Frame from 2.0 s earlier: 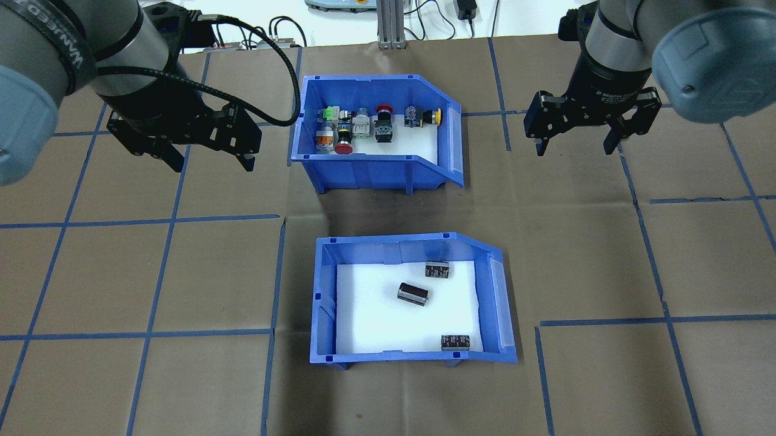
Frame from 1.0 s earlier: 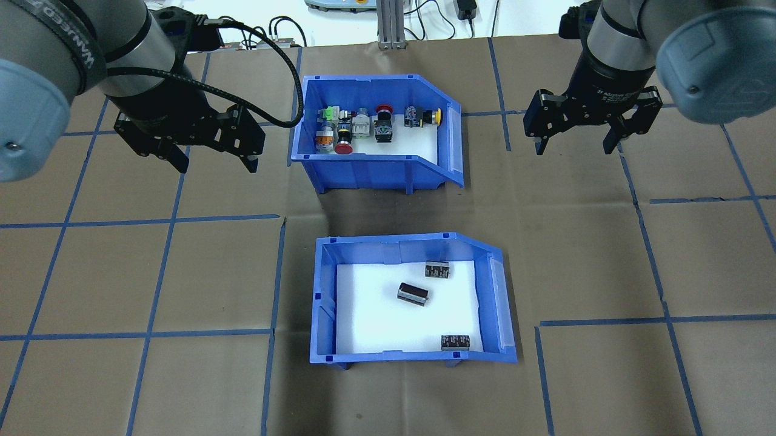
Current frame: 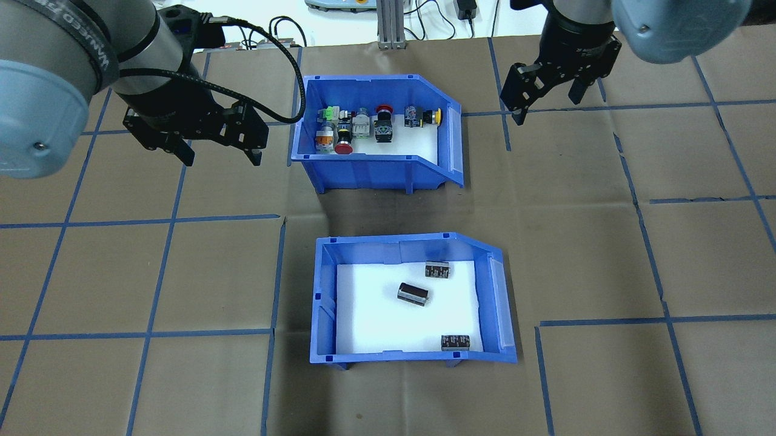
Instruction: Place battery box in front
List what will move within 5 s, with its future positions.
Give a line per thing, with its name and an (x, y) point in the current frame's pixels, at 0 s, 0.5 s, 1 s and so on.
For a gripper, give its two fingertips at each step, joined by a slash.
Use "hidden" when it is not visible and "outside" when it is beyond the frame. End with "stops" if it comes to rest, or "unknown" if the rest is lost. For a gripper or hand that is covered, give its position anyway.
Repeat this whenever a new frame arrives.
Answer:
blue bin with black batteries: (412, 299) (412, 299) (412, 299) (412, 299) (412, 299) (412, 299) (412, 299) (412, 299) (413, 297) (416, 291) (406, 262)
blue bin with colorful push buttons: (378, 133) (378, 133) (378, 133) (378, 133) (378, 133) (378, 133) (378, 133) (378, 133) (379, 123) (443, 96) (513, 79)
left gripper: (189, 165)/(257, 165) (205, 203)/(271, 196) (250, 283)/(312, 250) (297, 341)/(341, 288) (321, 357)/(352, 294) (354, 371)/(368, 303) (363, 373)/(373, 309) (370, 366)/(377, 327) (374, 356)/(377, 341) (379, 347)/(382, 336) (367, 322)/(370, 312)
right gripper: (519, 124)/(576, 103) (476, 124)/(520, 94) (448, 135)/(476, 96) (406, 149)/(419, 104) (380, 161)/(388, 113) (352, 182)/(355, 129) (351, 189)/(353, 138) (352, 169)/(353, 150) (354, 153)/(354, 141) (427, 124)/(426, 113) (509, 105)/(507, 94)

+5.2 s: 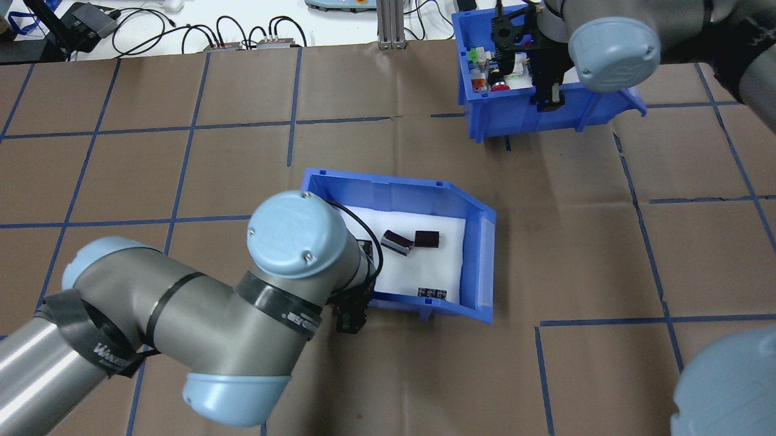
blue bin with black batteries: (398, 245) (374, 200) (364, 137) (394, 122) (402, 127) (400, 134) stops
blue bin with colorful push buttons: (546, 73) (582, 76) (621, 101) (624, 153) (631, 193) (630, 221) (617, 241) (586, 258) (547, 260) (489, 259) (443, 264)
left gripper: (358, 308)/(360, 297) (333, 254)/(335, 244) (325, 180)/(326, 169) (361, 160)/(361, 150) (375, 163)/(375, 147) (362, 171)/(368, 137) (303, 165)/(336, 119) (242, 148)/(303, 126) (216, 141)/(287, 144) (224, 143)/(293, 150) (223, 144)/(291, 150)
right gripper: (547, 99)/(544, 88) (589, 100)/(586, 90) (641, 126)/(639, 115) (657, 188)/(653, 177) (671, 235)/(668, 224) (672, 267)/(668, 256) (654, 294)/(651, 283) (611, 316)/(608, 304) (556, 322)/(554, 310) (484, 322)/(483, 310) (432, 326)/(431, 314)

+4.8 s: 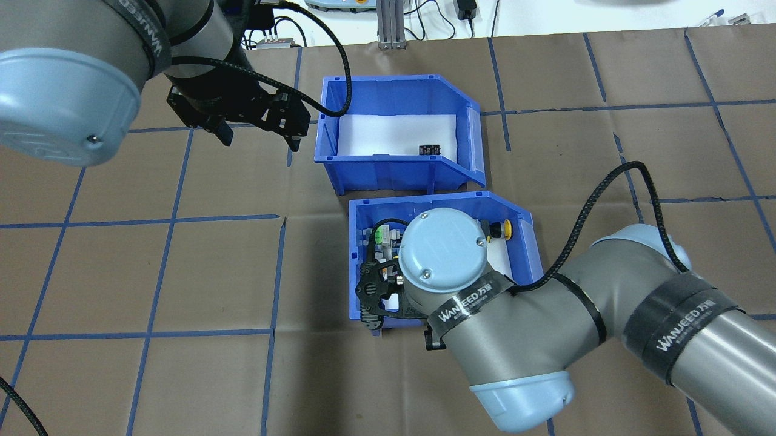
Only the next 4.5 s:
left gripper: (228, 144)/(296, 150) (211, 145)/(279, 152) (171, 161)/(241, 168) (151, 171)/(222, 178) stops
right gripper: (435, 323)/(434, 311) (429, 329)/(428, 318) (433, 339)/(433, 304) (449, 330)/(456, 272) (482, 284)/(506, 229) (527, 221)/(570, 181) (580, 193)/(642, 170) (585, 164)/(653, 160) (564, 135)/(632, 132) (548, 134)/(614, 130)

